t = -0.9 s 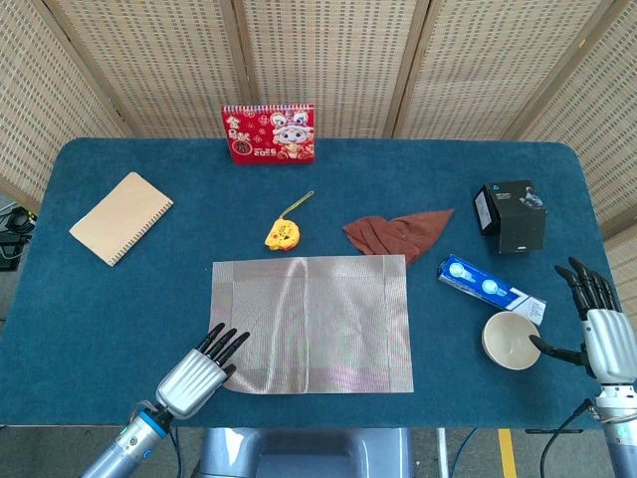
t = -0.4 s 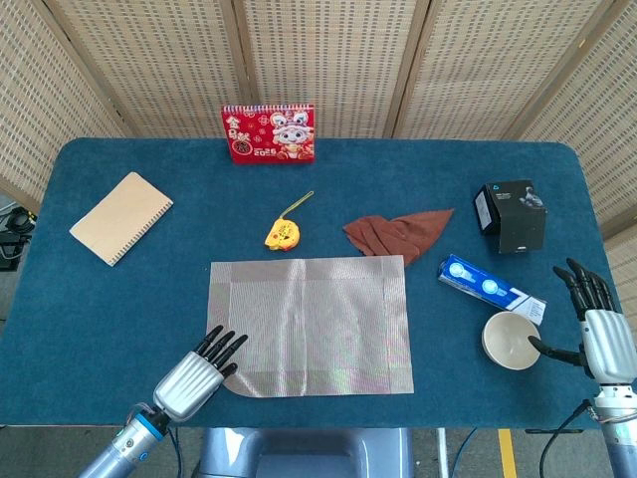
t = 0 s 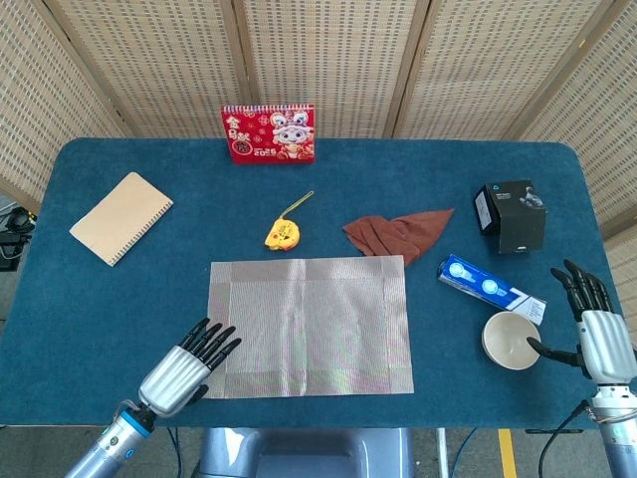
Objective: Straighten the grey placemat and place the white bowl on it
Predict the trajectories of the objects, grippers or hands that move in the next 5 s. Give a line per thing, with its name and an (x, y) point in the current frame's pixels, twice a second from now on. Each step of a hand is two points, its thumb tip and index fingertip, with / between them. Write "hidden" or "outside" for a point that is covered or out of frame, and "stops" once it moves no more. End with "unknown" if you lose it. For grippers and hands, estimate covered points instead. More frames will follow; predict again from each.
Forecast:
white bowl: (511, 341) (511, 341) (511, 341) (511, 341) (511, 341) (508, 334) (503, 329) (464, 321) (408, 310) (363, 304) (336, 320)
left robot hand: (207, 387)/(241, 340) (170, 358)/(181, 301) (147, 346)/(150, 287) (144, 345)/(146, 285) (146, 346)/(148, 286) (148, 346)/(150, 287) (149, 346)/(151, 288) (145, 343)/(145, 285) (137, 338)/(135, 279) (130, 332)/(125, 272) (131, 330)/(127, 271)
right robot hand: (527, 339)/(551, 269) (532, 340)/(543, 285) (538, 356)/(546, 305) (511, 387)/(510, 331) (502, 381)/(501, 345) (502, 370)/(503, 350) (498, 360)/(502, 353) (465, 351)/(466, 346) (411, 341)/(412, 335) (367, 334)/(367, 328) (341, 349)/(341, 343)

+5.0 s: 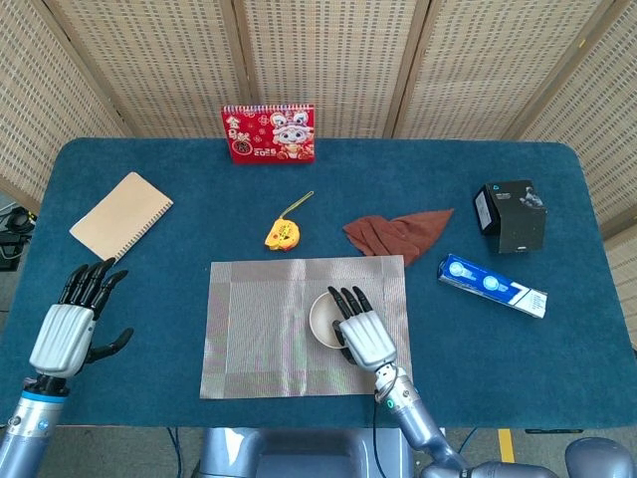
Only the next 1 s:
white bowl: (336, 320) (320, 325) (321, 325)
right robot hand: (341, 349)/(341, 343) (343, 361)/(327, 321) (391, 342)/(376, 290)

